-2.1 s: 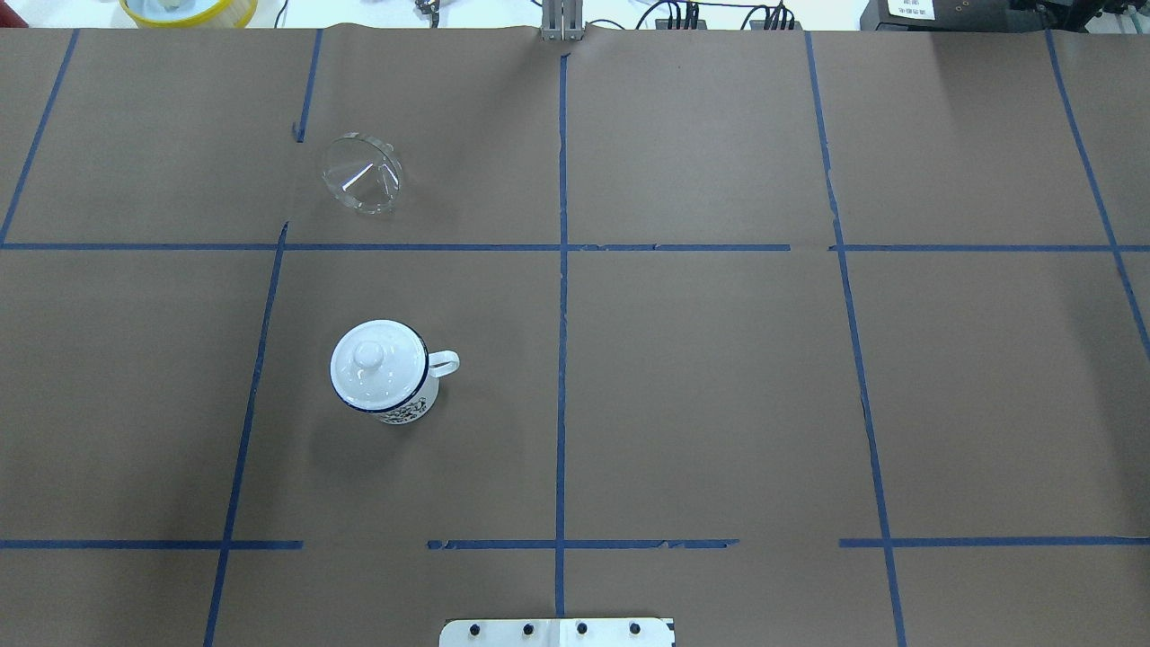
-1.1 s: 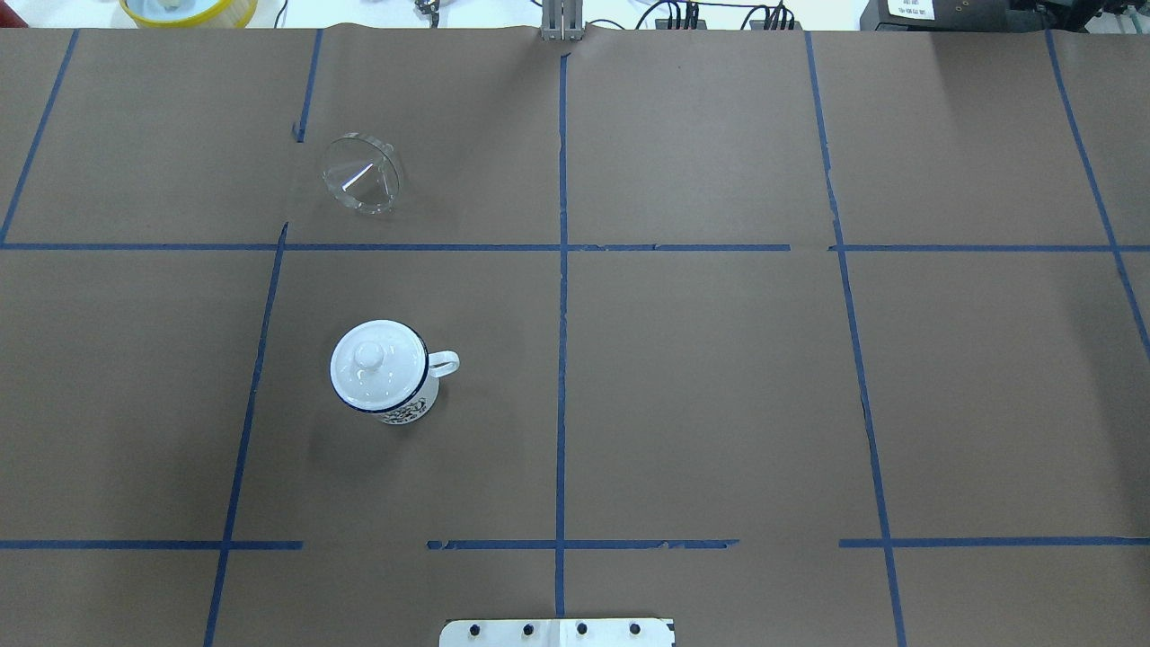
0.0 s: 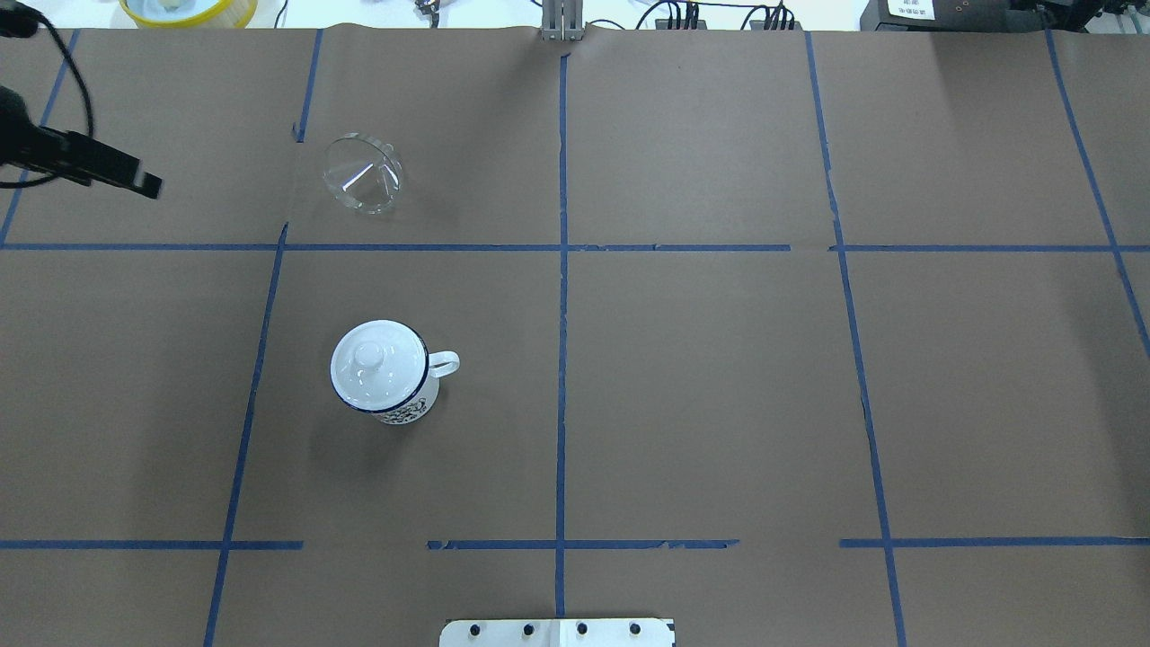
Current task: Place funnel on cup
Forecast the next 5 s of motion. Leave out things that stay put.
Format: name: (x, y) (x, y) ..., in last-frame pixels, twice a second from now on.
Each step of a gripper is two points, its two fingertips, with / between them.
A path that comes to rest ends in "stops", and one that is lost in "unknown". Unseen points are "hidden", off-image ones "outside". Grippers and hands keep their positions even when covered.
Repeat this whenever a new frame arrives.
white round lid with knob: (377, 365) (377, 365) (377, 365) (377, 365) (377, 365) (377, 365) (382, 365) (355, 344) (264, 371) (247, 390) (262, 401)
robot's left gripper: (88, 174)/(149, 187) (268, 286)/(343, 281) (323, 330)/(401, 319) (327, 339)/(402, 329) (331, 346)/(404, 336) (339, 357)/(408, 349) (359, 356)/(394, 352) (342, 338)/(373, 336) (219, 362)/(251, 367) (235, 386)/(262, 388) (239, 394)/(265, 396)

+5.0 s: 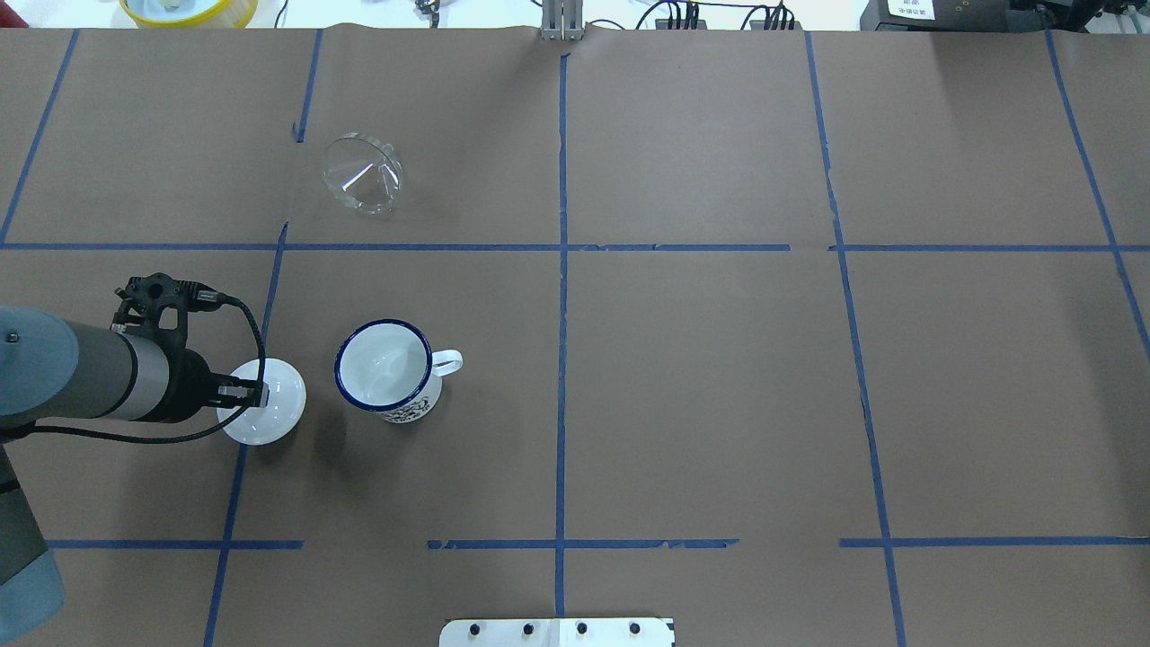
robot's left gripper: (239, 393)/(265, 396) (244, 394)/(269, 397) (251, 392)/(277, 395) (253, 393)/(278, 396) (238, 384)/(293, 390) (238, 336)/(306, 322) (319, 261)/(362, 208) (369, 212)/(393, 152) (357, 176)/(374, 122) (360, 155)/(367, 131) (368, 136)/(369, 132)

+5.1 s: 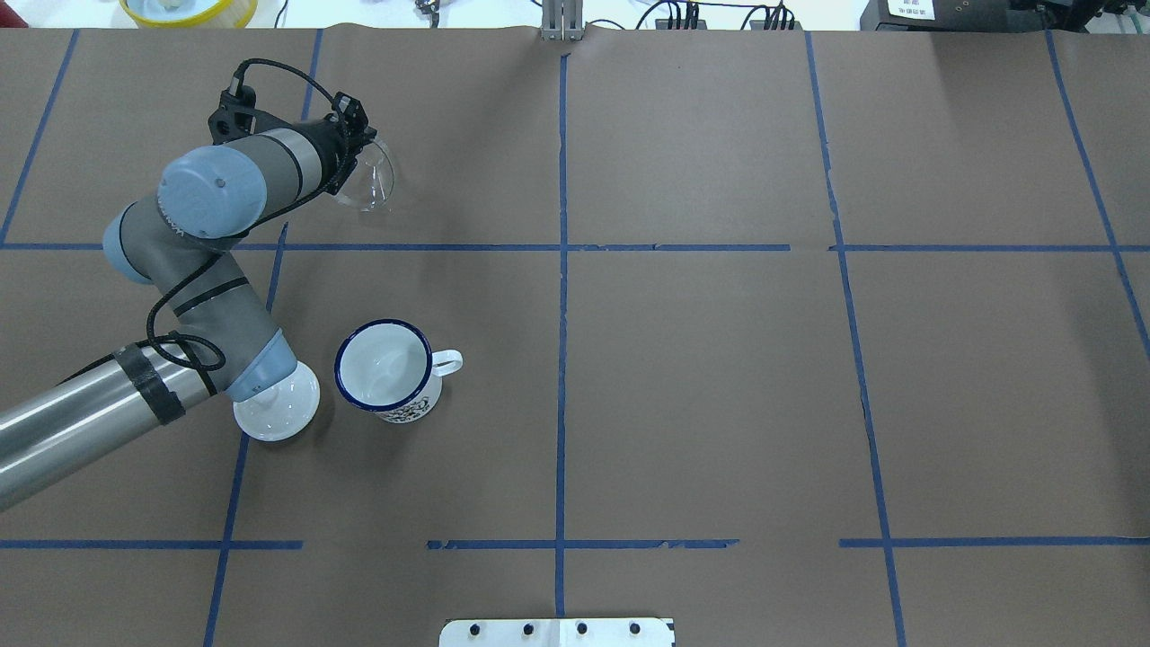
clear glass funnel: (358, 171) (375, 143) (371, 167) (364, 196) (357, 226) (363, 286) (366, 317) (371, 347) (369, 357) (375, 360) (377, 361)
robot's left gripper: (369, 133)/(369, 131) (385, 100)/(385, 98) (417, 95)/(419, 92) (409, 152)/(412, 150) (391, 208)/(395, 207) (408, 279)/(411, 279) (411, 307)/(414, 307) (417, 339)/(421, 339) (416, 352)/(419, 352) (420, 354)/(423, 354) (413, 355)/(431, 353)

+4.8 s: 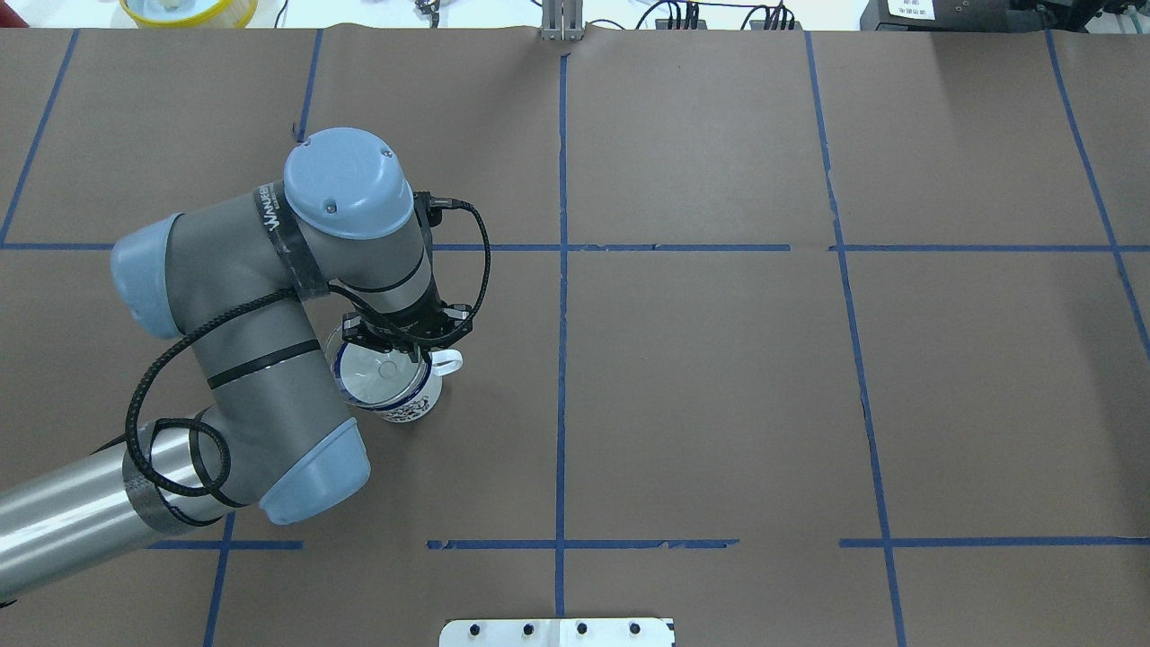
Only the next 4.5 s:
robot's left gripper: (419, 355)/(425, 354) (387, 347)/(450, 343) (253, 263)/(331, 274) outside/(38, 227) outside outside stops

